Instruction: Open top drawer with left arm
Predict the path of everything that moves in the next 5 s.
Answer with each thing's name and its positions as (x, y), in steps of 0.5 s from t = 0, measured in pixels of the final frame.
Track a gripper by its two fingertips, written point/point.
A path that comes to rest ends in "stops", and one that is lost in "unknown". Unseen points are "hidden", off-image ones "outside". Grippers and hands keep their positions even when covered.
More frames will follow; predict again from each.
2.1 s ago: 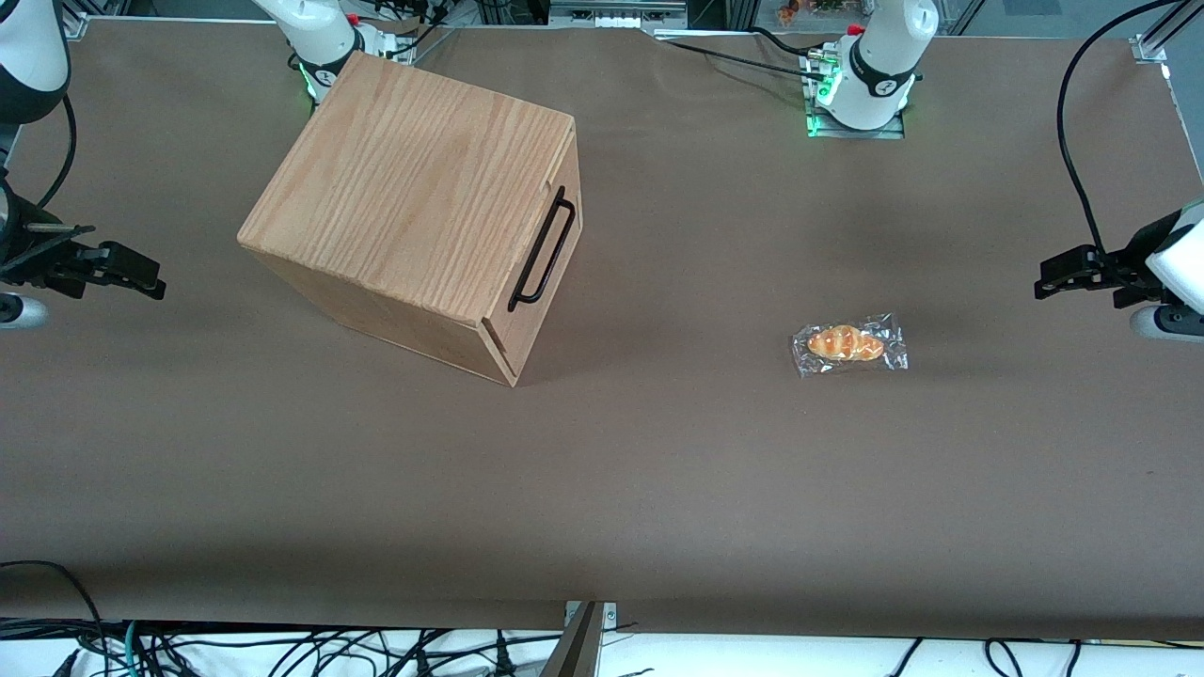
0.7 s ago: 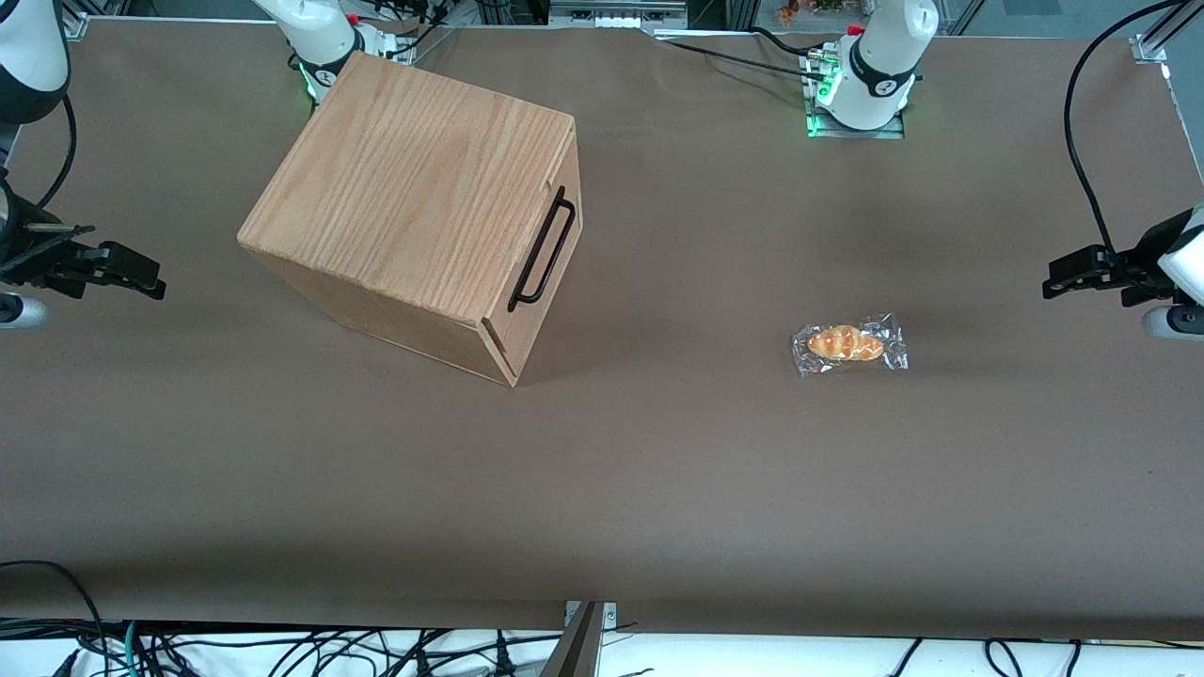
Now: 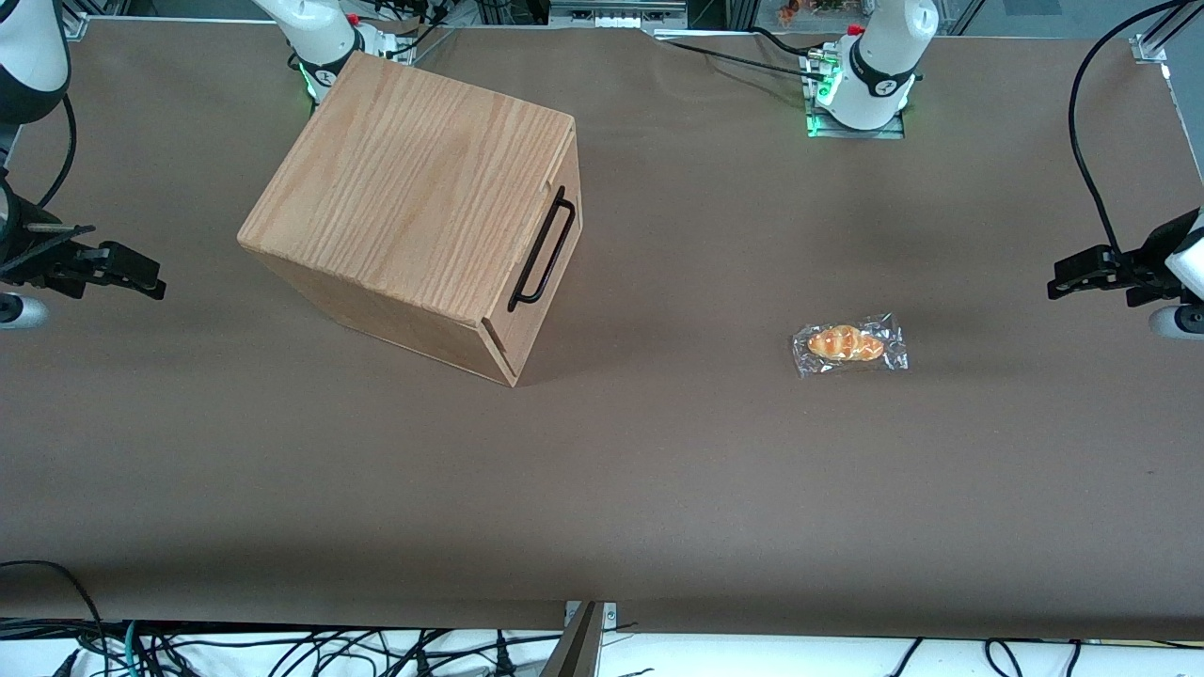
gripper: (1054, 291)/(1128, 297) (1055, 293)/(1129, 299) (1064, 301)/(1140, 307) (1031, 301)/(1107, 312) (918, 284)/(990, 305) (847, 270)/(920, 285) (759, 248)/(829, 260) (682, 239)/(750, 244) (624, 237)/(689, 239) (591, 230)/(654, 230) (560, 240)/(621, 240)

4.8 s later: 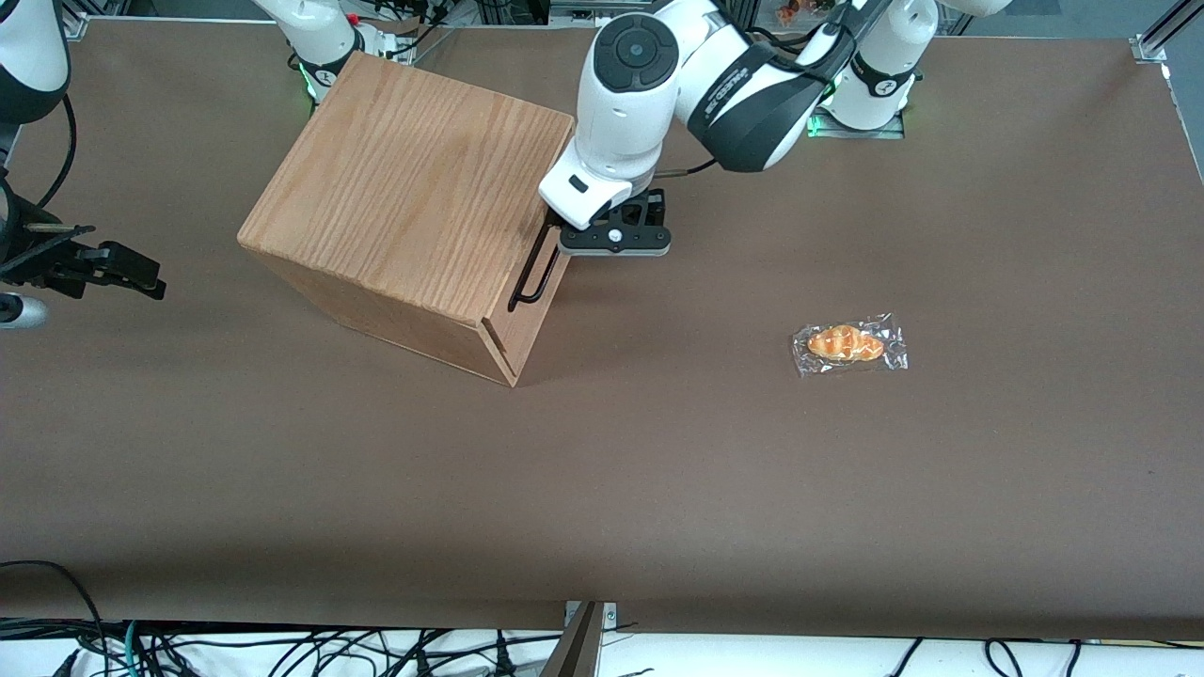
wooden top drawer with black handle: (467, 228) (467, 228) (467, 228) (467, 228) (467, 228) (468, 228) (474, 230) (482, 232) (489, 234) (497, 237) (506, 241)
gripper: (569, 233)/(632, 234) (552, 243)/(612, 242) (548, 250)/(607, 249) (545, 249)/(603, 251) (546, 250)/(604, 254) (547, 252)/(604, 256) (557, 263)/(614, 268) (561, 266)/(618, 272) (572, 277)/(630, 281) (576, 278)/(633, 284) (585, 284)/(643, 289)

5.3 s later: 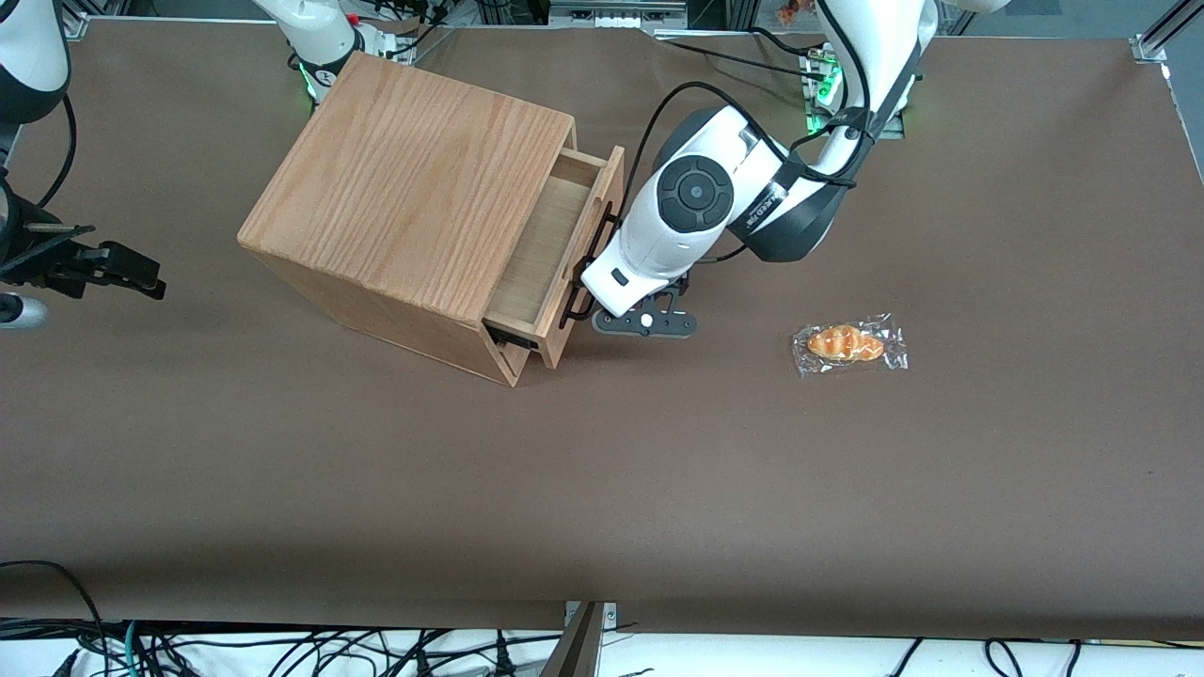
wooden top drawer with black handle: (514, 243) (524, 245) (531, 247) (538, 250) (538, 250) (542, 252) (543, 252) (560, 257) stops
gripper: (592, 289)/(650, 293) (604, 293)/(662, 297) (611, 295)/(668, 300) (617, 297)/(676, 302) (619, 297)/(677, 303) (622, 298)/(680, 304) (623, 297)/(681, 303) (642, 302)/(700, 308) (651, 305)/(709, 310) (659, 300)/(719, 306) (715, 322)/(778, 323)

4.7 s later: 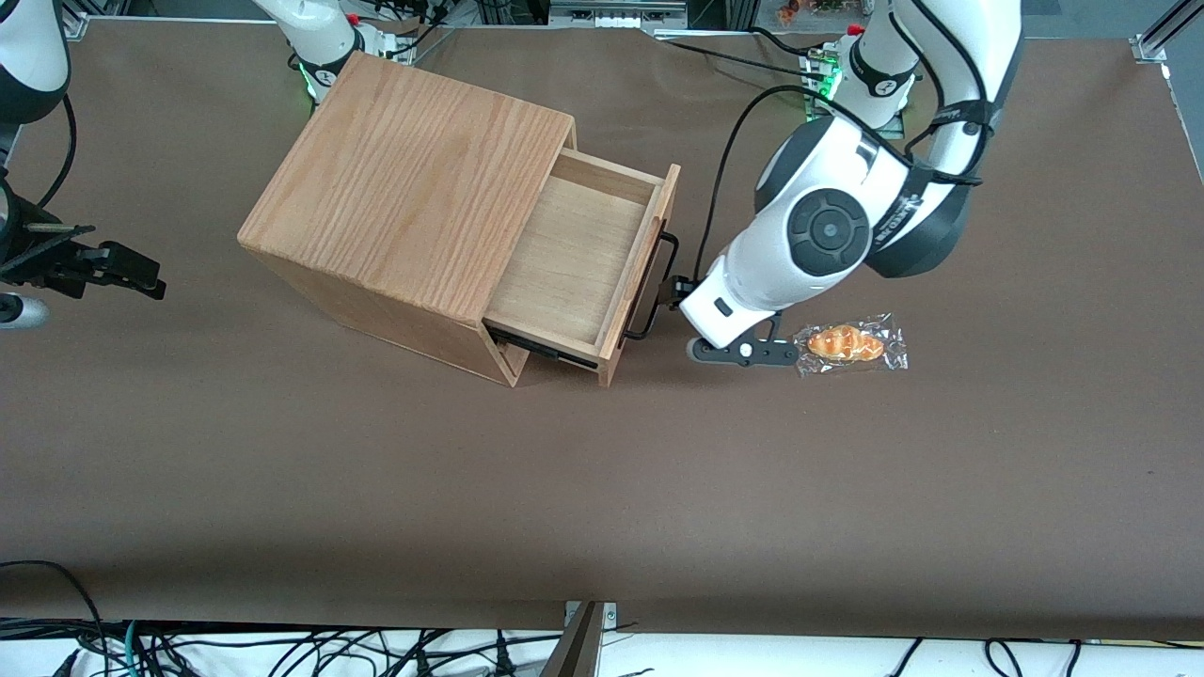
gripper: (674, 304)/(735, 308) (747, 331)/(812, 329) (828, 348)/(894, 350) (884, 347)/(951, 344) (965, 352)/(1033, 355) (1017, 356)/(1089, 365) (1030, 355)/(1104, 365) (1024, 347)/(1098, 357) (1041, 347)/(1115, 354) (1044, 345)/(1116, 355) (1031, 343)/(1100, 349)

